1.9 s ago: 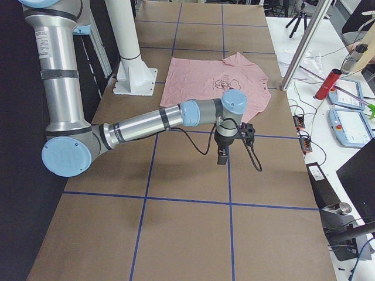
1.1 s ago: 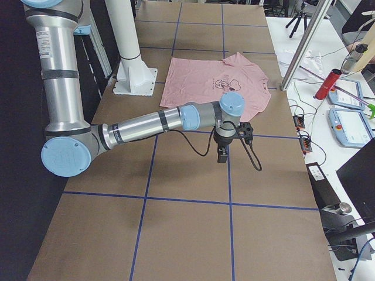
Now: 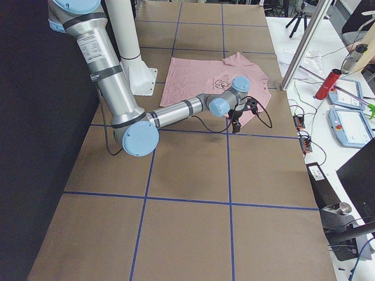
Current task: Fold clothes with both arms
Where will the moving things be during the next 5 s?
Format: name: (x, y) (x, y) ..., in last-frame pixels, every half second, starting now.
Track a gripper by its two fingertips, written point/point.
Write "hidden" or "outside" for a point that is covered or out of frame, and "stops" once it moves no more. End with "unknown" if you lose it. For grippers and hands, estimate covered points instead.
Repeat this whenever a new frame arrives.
robot's left gripper: outside/(219, 0) outside/(219, 0) outside outside/(218, 0) outside/(217, 0) outside/(217, 0) outside/(216, 0) outside/(218, 1) (225, 9)/(223, 12) (232, 35)/(232, 38) (236, 47)/(236, 51)
robot's right gripper: (230, 120)/(234, 133) (245, 119)/(244, 132) (243, 121)/(243, 132) (242, 123)/(241, 128) (242, 120)/(242, 120) (241, 107)/(241, 107) (245, 94)/(245, 95) (248, 94)/(247, 98) (245, 86)/(244, 97) (234, 86)/(232, 99) (229, 89)/(226, 103)

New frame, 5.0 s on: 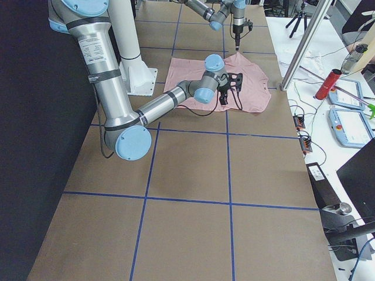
robot's left gripper: (236, 46)/(236, 51) (238, 50)/(238, 54) (239, 51)/(239, 54) (239, 52)/(239, 54) (238, 54)/(238, 55) (241, 55)/(241, 55) (239, 67)/(239, 67) (243, 69)/(243, 70) (240, 64)/(241, 66) (220, 52)/(222, 53) (213, 46)/(215, 48)
robot's right gripper: (229, 89)/(227, 103) (228, 89)/(226, 104) (228, 89)/(226, 103) (228, 89)/(226, 104) (228, 89)/(226, 104) (228, 89)/(226, 103) (228, 89)/(226, 103) (228, 89)/(225, 103) (226, 87)/(223, 101) (207, 83)/(201, 95) (180, 85)/(172, 95)

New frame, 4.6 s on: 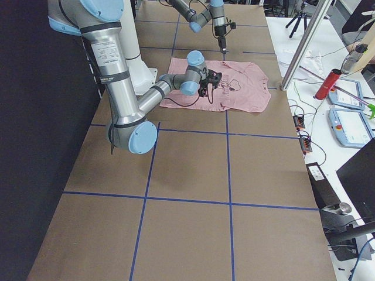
robot's left gripper: (218, 50)/(220, 52) (213, 46)/(215, 48) (213, 47)/(215, 48) (213, 47)/(215, 48) (213, 46)/(215, 48) (209, 47)/(212, 47) (186, 52)/(189, 55) (172, 57)/(175, 62) stops
robot's right gripper: (204, 83)/(198, 95) (178, 86)/(170, 95) (168, 98)/(162, 103) (165, 103)/(159, 108) (162, 105)/(160, 107) (160, 101)/(160, 101) (162, 99)/(162, 99) stops

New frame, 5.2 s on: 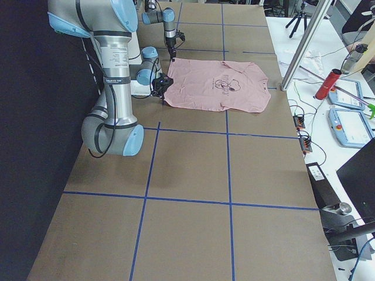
pink T-shirt: (216, 85) (215, 85) (213, 85) (212, 85) (219, 85) (227, 85) (229, 85) stops
robot's left gripper: (172, 60)/(173, 62) (172, 60)/(173, 61) (164, 55)/(165, 55) (171, 52)/(171, 52) (202, 57)/(202, 57) (222, 54)/(222, 54) (229, 53)/(229, 53) (235, 58)/(235, 58) (236, 59)/(237, 60) (235, 52)/(238, 55) (227, 48)/(232, 50)
robot's right gripper: (163, 99)/(163, 99) (163, 99)/(163, 99) (156, 99)/(156, 100) (168, 99)/(168, 99) (205, 101)/(205, 101) (233, 109)/(233, 109) (241, 106)/(241, 106) (244, 110)/(244, 110) (245, 108)/(244, 110) (244, 94)/(239, 104) (224, 93)/(218, 104)

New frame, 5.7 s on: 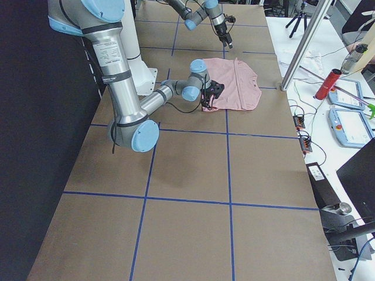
pink T-shirt: (230, 85) (230, 85) (229, 86) (225, 87) (220, 90) (204, 94) (191, 97) stops
robot's left gripper: (226, 47)/(231, 49) (226, 47)/(231, 49) (226, 47)/(231, 49) (226, 47)/(232, 48) (226, 46)/(231, 47) (223, 46)/(227, 47) (212, 50)/(217, 50) (197, 59)/(202, 62) (191, 63)/(196, 68) stops
robot's right gripper: (216, 98)/(209, 108) (211, 103)/(204, 112) (207, 105)/(203, 111) (204, 108)/(204, 108) (185, 102)/(185, 102) (152, 91)/(151, 91) (162, 92)/(155, 99) (199, 91)/(191, 103) (207, 92)/(200, 104) (207, 94)/(200, 106) (207, 96)/(200, 108)

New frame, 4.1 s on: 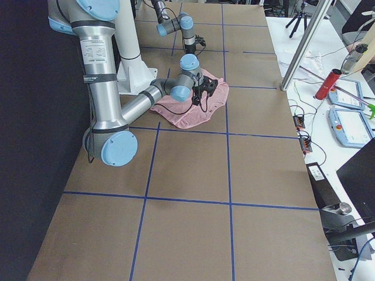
pink T-shirt: (191, 97) (191, 97) (191, 97) (191, 97) (192, 97) (197, 94) (205, 90) (214, 86) stops
robot's left gripper: (191, 64)/(195, 69) (192, 65)/(195, 69) (192, 65)/(196, 69) (193, 66)/(195, 70) (195, 67)/(196, 68) (206, 61)/(206, 61) (233, 60)/(233, 60) (248, 64)/(248, 64) (242, 55)/(245, 57) (238, 51)/(240, 53) (237, 52)/(240, 53)
robot's right gripper: (207, 92)/(200, 105) (207, 95)/(200, 107) (207, 96)/(200, 108) (207, 96)/(200, 109) (207, 97)/(200, 110) (207, 97)/(200, 109) (208, 96)/(201, 109) (209, 92)/(203, 105) (209, 82)/(203, 94) (193, 76)/(189, 86) (183, 81)/(182, 90)

